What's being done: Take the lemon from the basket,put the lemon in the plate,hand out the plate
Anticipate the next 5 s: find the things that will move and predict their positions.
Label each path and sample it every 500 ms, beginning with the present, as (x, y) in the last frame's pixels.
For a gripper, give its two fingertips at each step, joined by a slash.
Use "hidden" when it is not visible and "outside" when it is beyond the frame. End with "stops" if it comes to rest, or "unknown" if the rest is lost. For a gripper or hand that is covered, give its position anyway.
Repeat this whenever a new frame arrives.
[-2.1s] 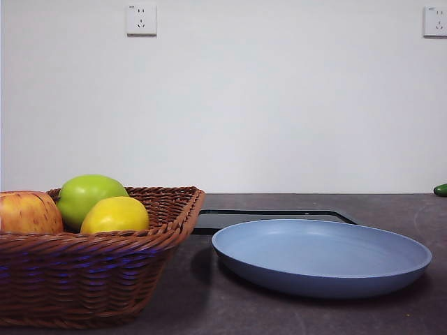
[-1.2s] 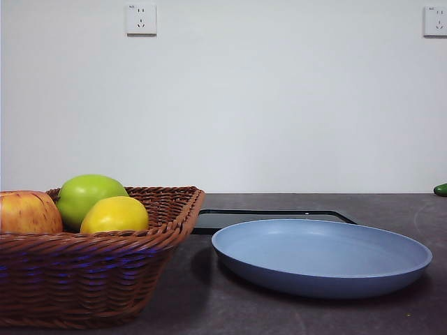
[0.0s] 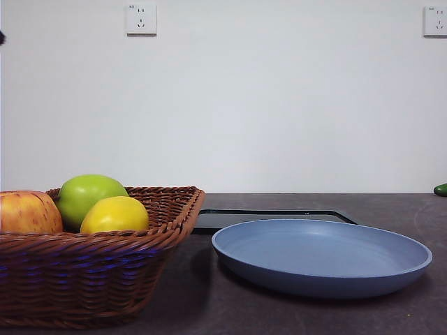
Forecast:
yellow lemon: (115, 227) (115, 227) (115, 227) (115, 227) (115, 227) (115, 227) (116, 224) (165, 176) (280, 98) (298, 145) (285, 159)
blue plate: (321, 258) (321, 258) (322, 259) (330, 259) (338, 212) (340, 183) (341, 184) (339, 182) (337, 179) (328, 177) (310, 180)
left gripper: (2, 42)/(5, 38) (26, 51)/(31, 46) (35, 49)/(40, 43) (29, 57)/(48, 33) (54, 105)/(99, 63) (86, 182)/(140, 161) (95, 220)/(150, 214) (143, 175)/(197, 165) (253, 104)/(312, 82) (267, 115)/(327, 99) (247, 39)/(299, 4)
right gripper: outside outside (400, 233)/(432, 246) (411, 249)/(418, 253) (424, 200)/(430, 205) (429, 173)/(435, 178) (429, 173)/(436, 178) (427, 171)/(434, 177) (426, 170)/(433, 175) (418, 168)/(424, 173) (391, 164)/(397, 168)

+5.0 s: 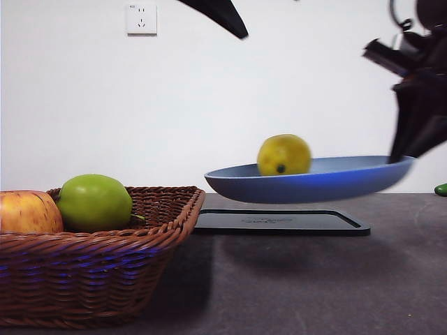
yellow lemon: (284, 159) (262, 189) (244, 199) stops
blue plate: (309, 180) (289, 203) (286, 212) stops
left gripper: (246, 36)/(298, 0) (218, 16)/(264, 0) (208, 14)/(242, 5) (190, 22)/(205, 15) outside outside outside outside outside outside outside
right gripper: (390, 164)/(396, 167) (349, 195)/(354, 197) (342, 181)/(352, 186) (348, 122)/(367, 133) outside (415, 18)/(418, 23) (432, 64)/(436, 70) stops

